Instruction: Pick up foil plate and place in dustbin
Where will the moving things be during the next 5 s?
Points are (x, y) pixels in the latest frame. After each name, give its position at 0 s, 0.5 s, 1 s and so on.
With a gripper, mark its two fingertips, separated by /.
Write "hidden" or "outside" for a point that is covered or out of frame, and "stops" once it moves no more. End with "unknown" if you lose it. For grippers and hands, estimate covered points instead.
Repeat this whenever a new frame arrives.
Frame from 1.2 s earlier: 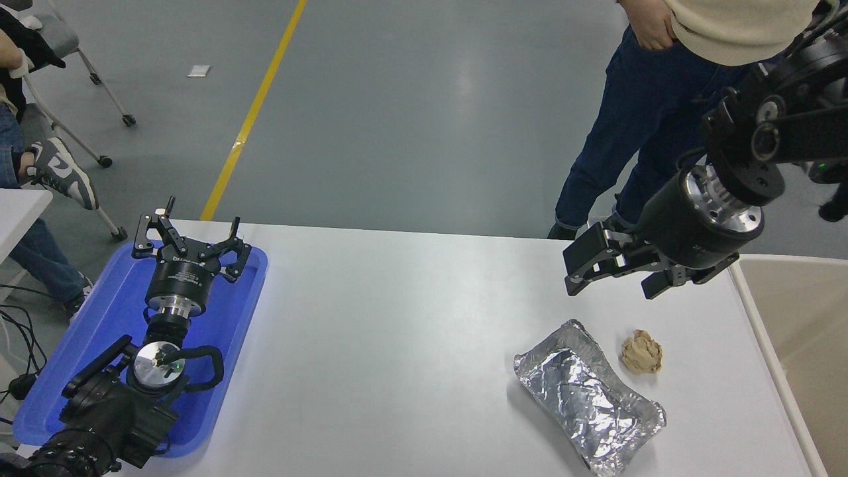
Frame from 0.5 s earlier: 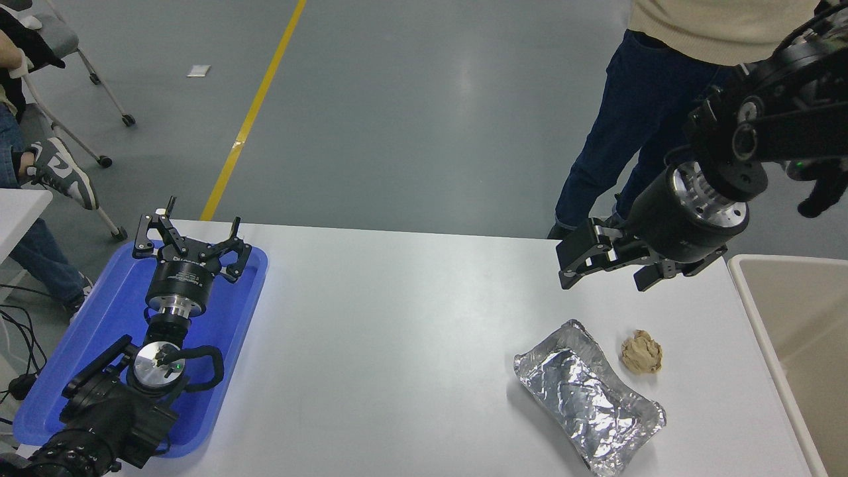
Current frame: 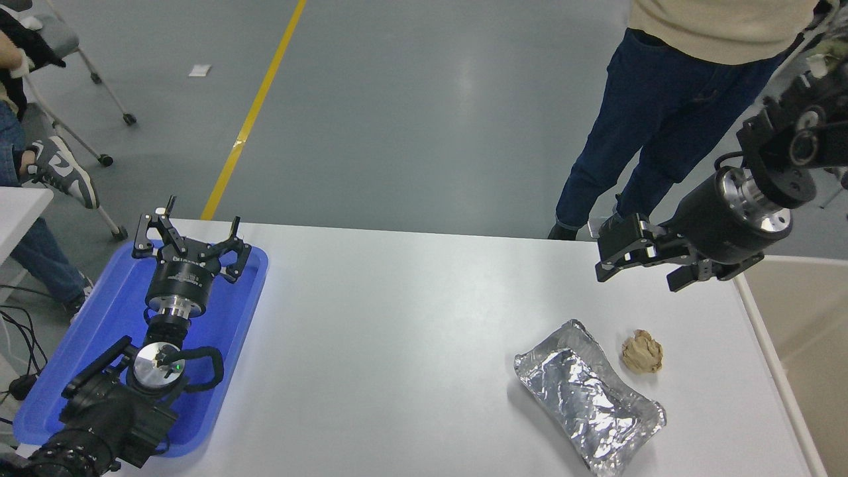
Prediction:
crumpled foil plate: (588, 396) (588, 396) (588, 396) (588, 396) (588, 396) (588, 396) (588, 396) (588, 412) (611, 376) (645, 308) (680, 246)
robot's right gripper: (602, 273)/(668, 282) (658, 305)/(721, 314) (670, 359)/(731, 379) (650, 391)/(703, 419) (641, 422)/(692, 453) (628, 427)/(677, 456) (624, 431)/(657, 451) (646, 450)/(646, 450) (675, 418)/(675, 418) (719, 315)/(719, 315) (758, 239)/(758, 239)

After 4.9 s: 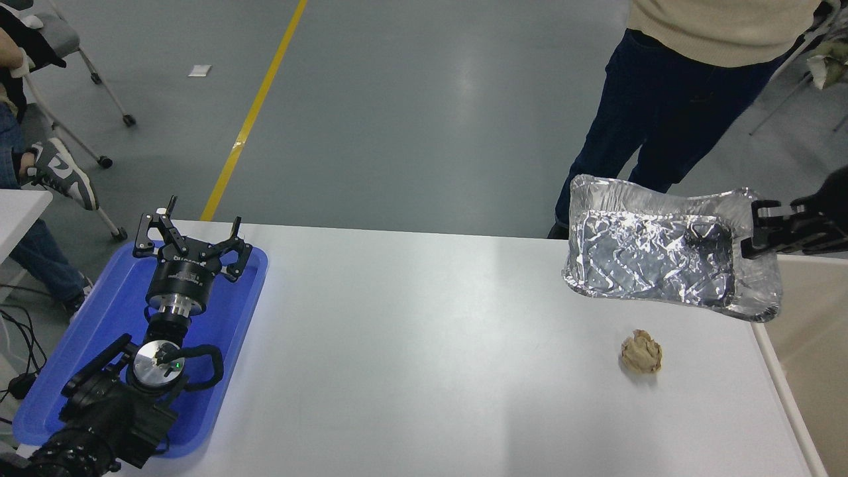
crumpled foil plate: (670, 248) (711, 241) (816, 224) (834, 238) (839, 256) (840, 285) (835, 350) (807, 397) hidden hidden hidden
robot's right gripper: (752, 249)/(752, 249) (794, 235)/(794, 235) outside outside outside outside outside outside (844, 245)/outside (741, 218)/(791, 250) (661, 264)/(723, 269)

